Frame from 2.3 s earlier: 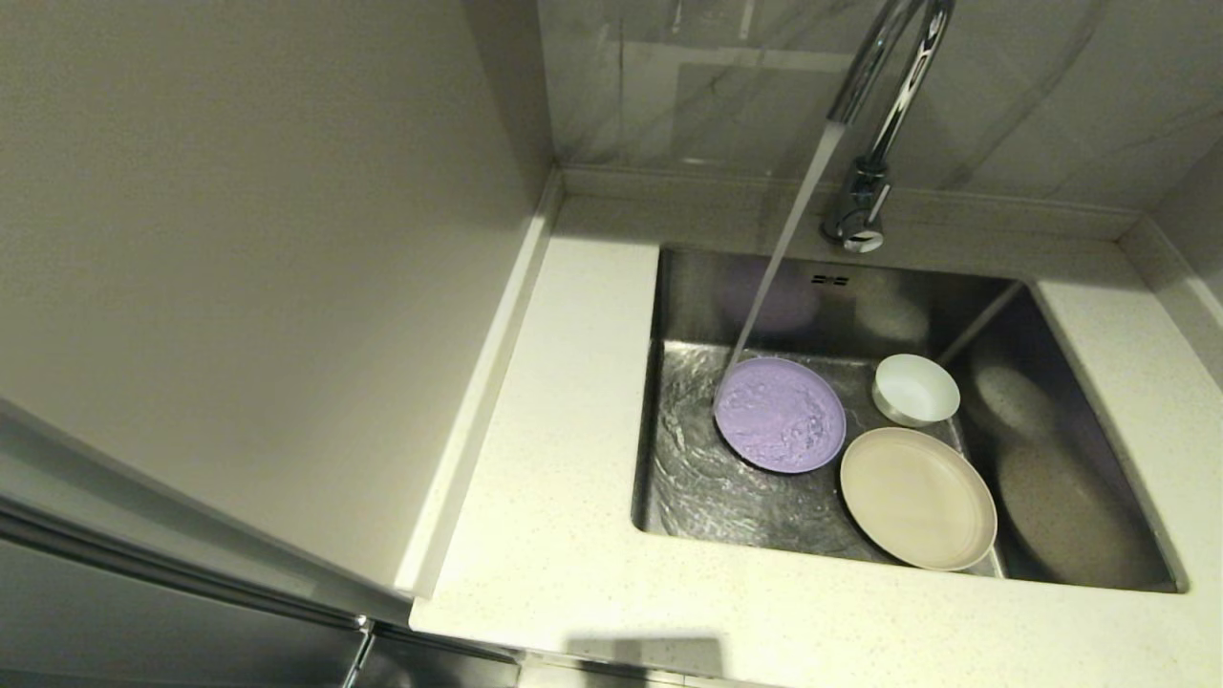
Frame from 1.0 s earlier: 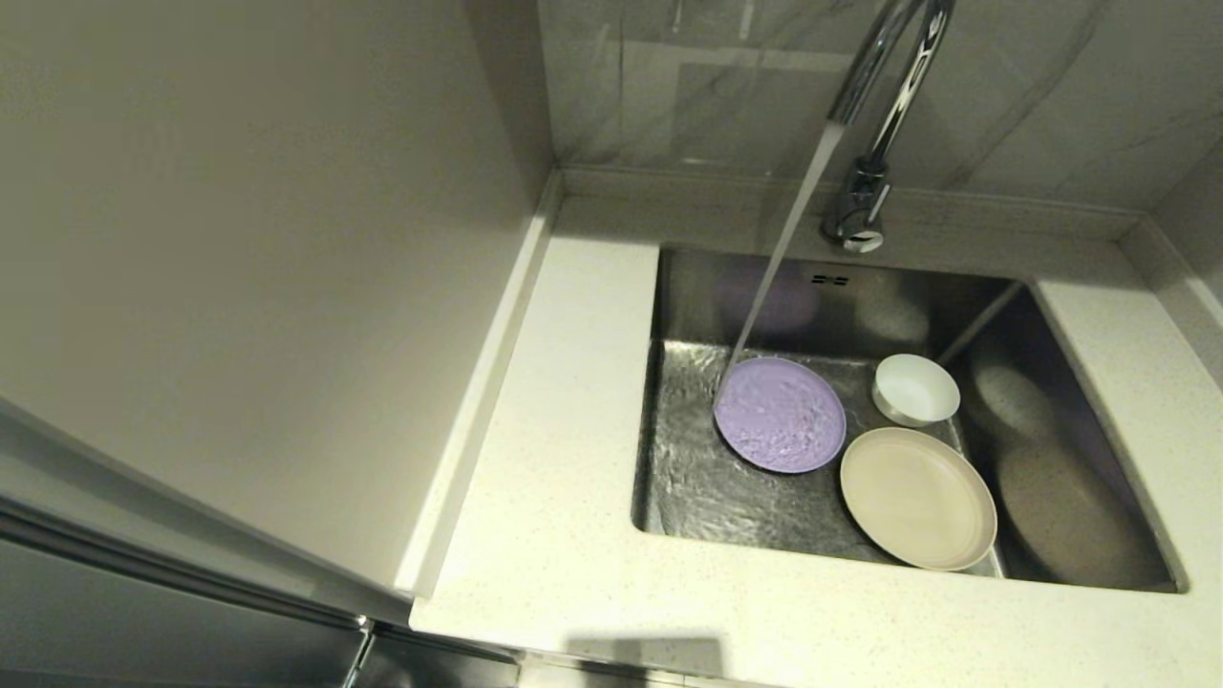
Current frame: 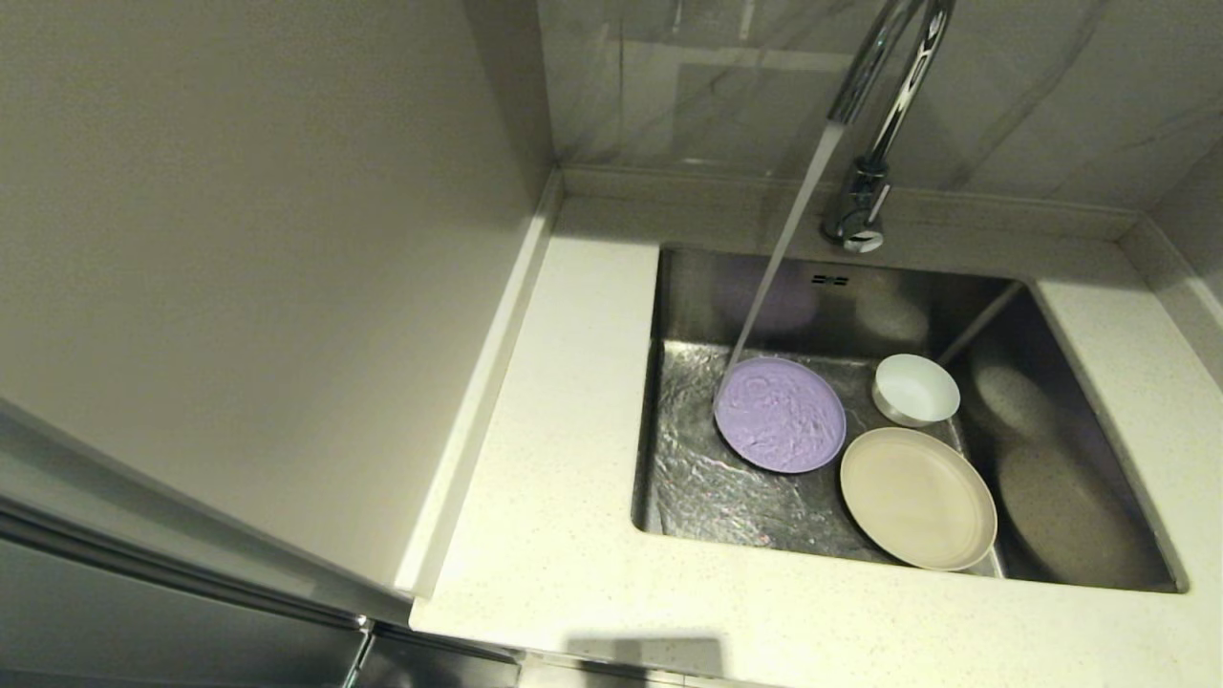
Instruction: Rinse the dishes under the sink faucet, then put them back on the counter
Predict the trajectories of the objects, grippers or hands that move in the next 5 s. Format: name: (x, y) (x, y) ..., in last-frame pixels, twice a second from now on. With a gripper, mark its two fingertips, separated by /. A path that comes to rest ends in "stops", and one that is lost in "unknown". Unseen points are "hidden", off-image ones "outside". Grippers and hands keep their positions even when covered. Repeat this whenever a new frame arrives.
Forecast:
robot's right gripper: outside outside outside outside outside outside (1219, 399)/(1221, 400) (1107, 372)/(1109, 373) (976, 296)/(977, 297) (898, 251)/(899, 252) (858, 234)/(859, 236)

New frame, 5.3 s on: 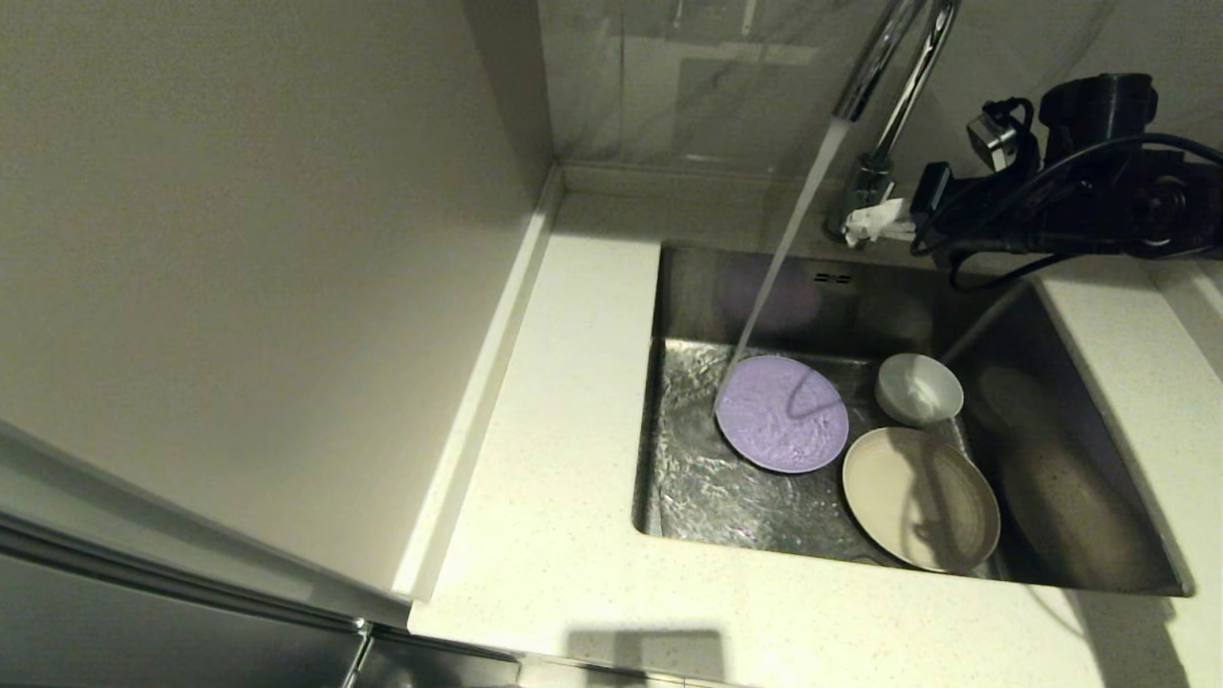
robot's right gripper: (853, 226)/(854, 227) (852, 205)/(853, 206) (844, 208)/(845, 209) (840, 201)/(840, 202) (833, 197)/(833, 198) (826, 194)/(826, 194) (846, 223)/(846, 224) (892, 214)/(892, 215) (896, 195)/(896, 196) (889, 209)/(890, 210) (887, 215)/(887, 216)

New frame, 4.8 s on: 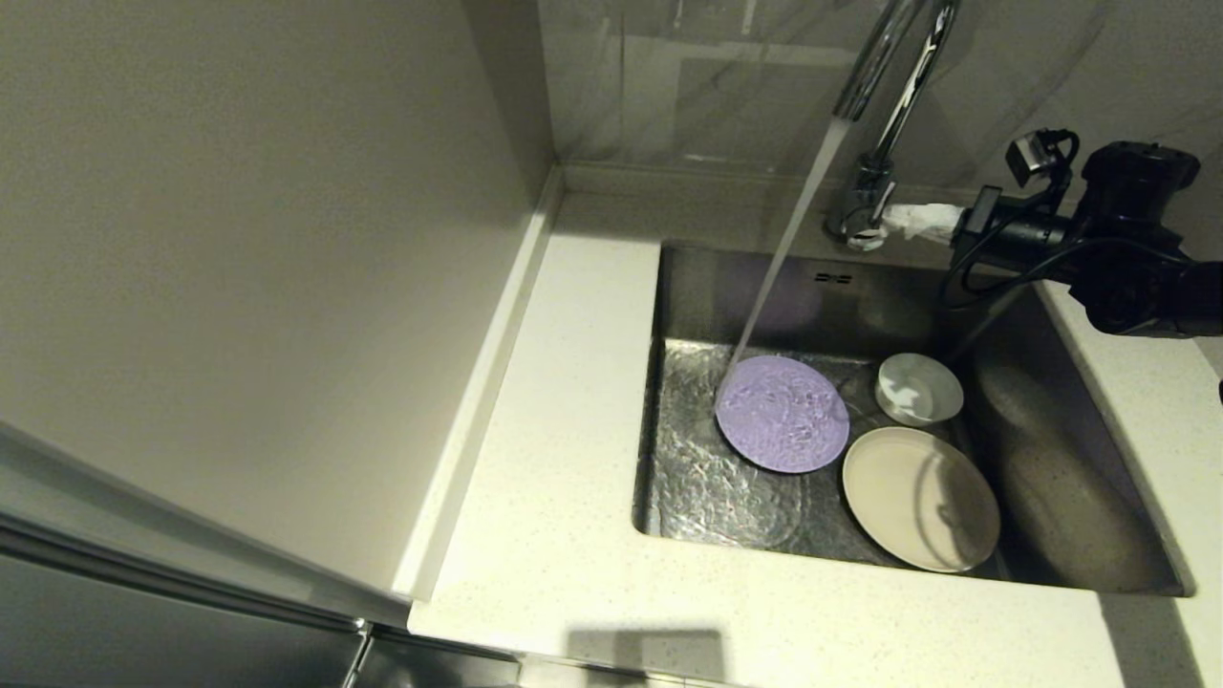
robot's right gripper: (887, 215)/(887, 216) (879, 209)/(879, 210) (869, 192)/(869, 192) (865, 184)/(866, 185) (869, 178)/(869, 179) (892, 199)/(892, 200) (934, 243)/(935, 244) (1034, 424)/(1036, 423) (1037, 386)/(1040, 384) (931, 356)/(975, 328) (893, 378)/(948, 356)

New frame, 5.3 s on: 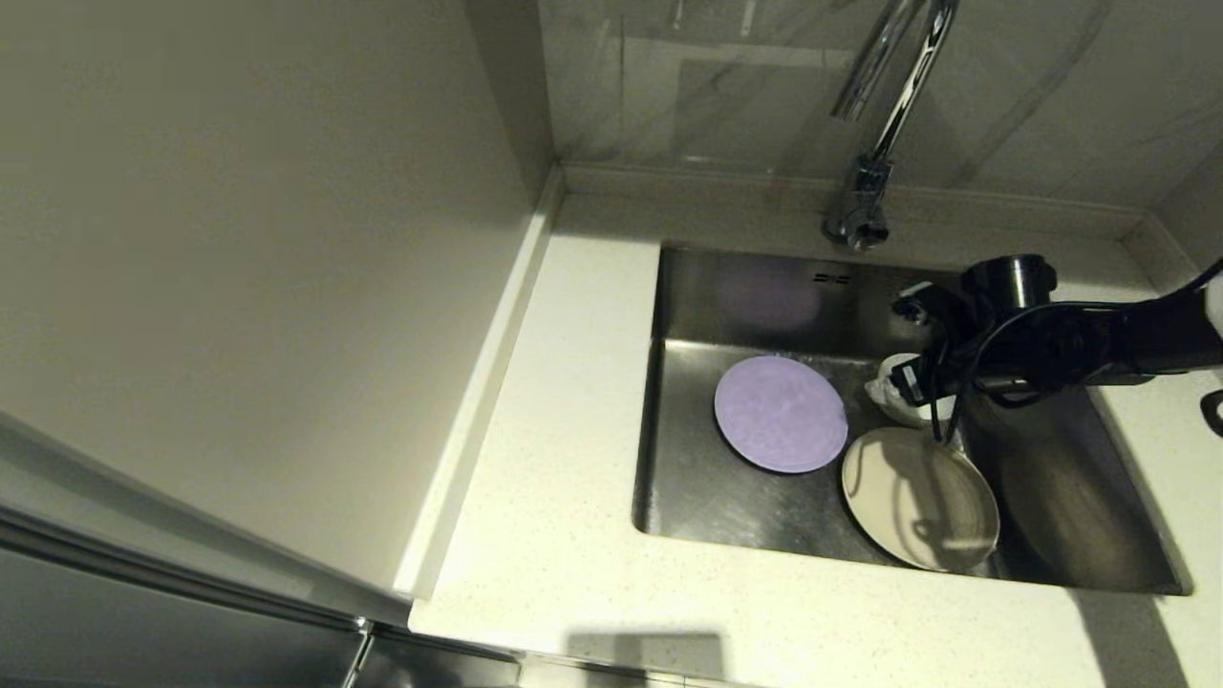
white bowl: (917, 390) (917, 390) (917, 390) (917, 390) (921, 387) (939, 382) (941, 373) (875, 317) (883, 237) (904, 267) (931, 328)
robot's right gripper: (876, 391)/(930, 369) (869, 392)/(922, 372) (866, 405)/(919, 385) (862, 404)/(914, 383) (878, 403)/(908, 391) (899, 394)/(901, 393) (910, 389)/(912, 389) (846, 303)/(848, 304) (881, 149)/(880, 152) (906, 171)/(905, 174) (917, 291)/(917, 294)

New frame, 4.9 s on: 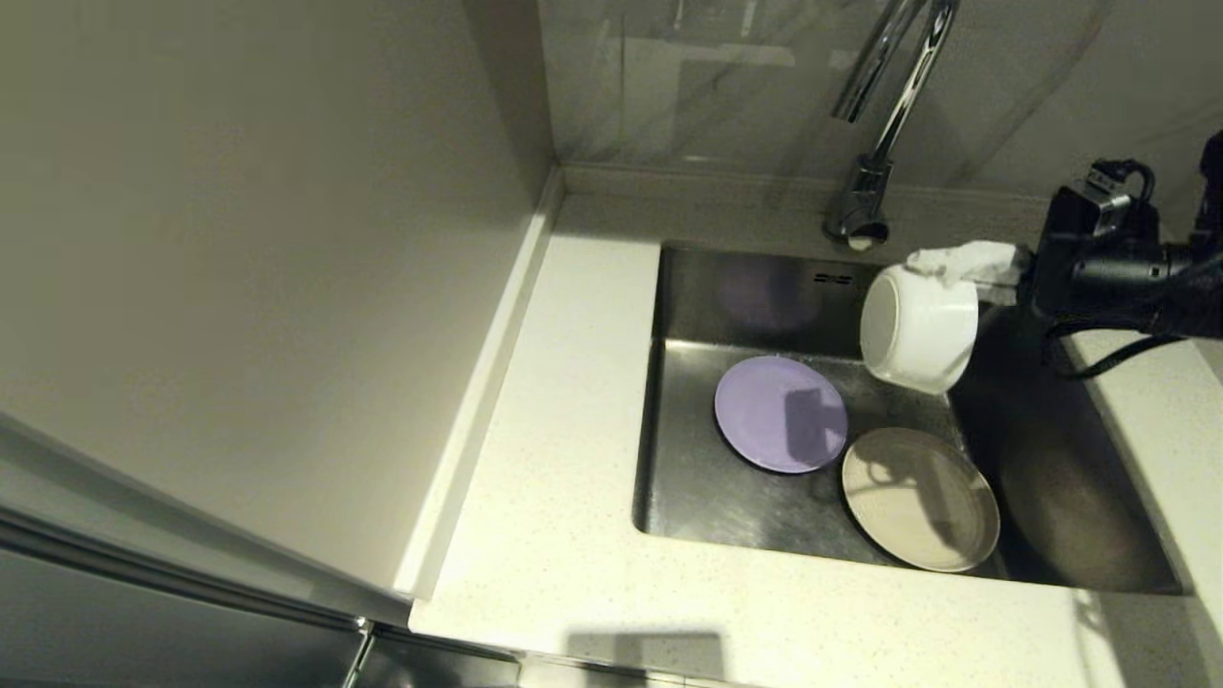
white bowl: (919, 329) (1011, 325) (1103, 321) (1187, 313) (1161, 281) (1145, 288) (1145, 291) (1150, 293) (1145, 294) hidden hidden
robot's right gripper: (911, 267)/(911, 270) (1009, 340)/(1012, 339) (1156, 353)/(1159, 352) (1132, 344)/(1135, 342) (1112, 288)/(1115, 287) (1094, 302)/(1096, 301) (1069, 314)/(1117, 294) (1060, 273)/(1137, 242) (993, 307)/(1069, 275) (966, 415)/(1041, 385) (903, 418)/(972, 397)

